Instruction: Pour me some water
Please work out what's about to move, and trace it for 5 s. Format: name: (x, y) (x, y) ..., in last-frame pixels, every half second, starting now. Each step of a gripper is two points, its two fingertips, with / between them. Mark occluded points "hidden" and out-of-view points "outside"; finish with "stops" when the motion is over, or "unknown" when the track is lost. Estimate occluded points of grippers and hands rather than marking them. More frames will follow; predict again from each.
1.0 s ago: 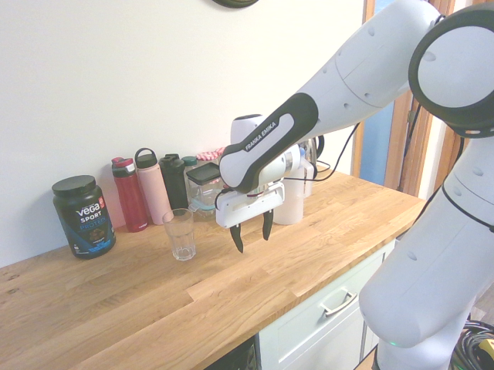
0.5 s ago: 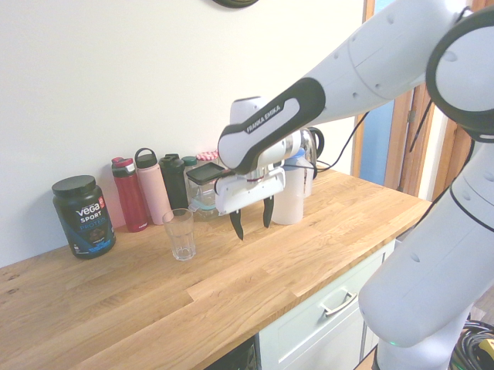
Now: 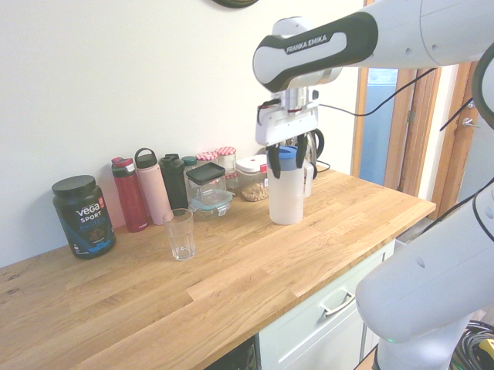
translucent pitcher with blue lid: (287, 186) (287, 186) (287, 186) (287, 186) (285, 185) (283, 185) (272, 169) (253, 173) (230, 184) (225, 189) (230, 195)
robot gripper: (278, 178)/(299, 168) (299, 167)/(318, 158) (295, 176)/(313, 167) (293, 181)/(310, 172) (296, 179)/(306, 174) (297, 178)/(303, 175) (291, 160)/(296, 157) (273, 159)/(276, 156) (246, 166)/(249, 163) (236, 169)/(239, 166) (236, 173)/(239, 170)

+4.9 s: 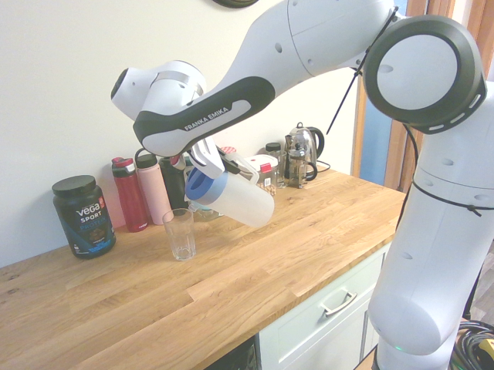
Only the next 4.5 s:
translucent pitcher with blue lid: (230, 194) (228, 197) (225, 197) (225, 197) (220, 185) (246, 158) (277, 166) (295, 173) (299, 180) (298, 187)
robot gripper: (237, 173)/(240, 170) (231, 177)/(234, 174) (226, 178)/(229, 175) (225, 178)/(228, 174) (229, 164)/(232, 161) (264, 137)/(267, 134) (295, 153)/(300, 150) (310, 167)/(315, 164) (311, 175)/(316, 173) (310, 181)/(316, 179)

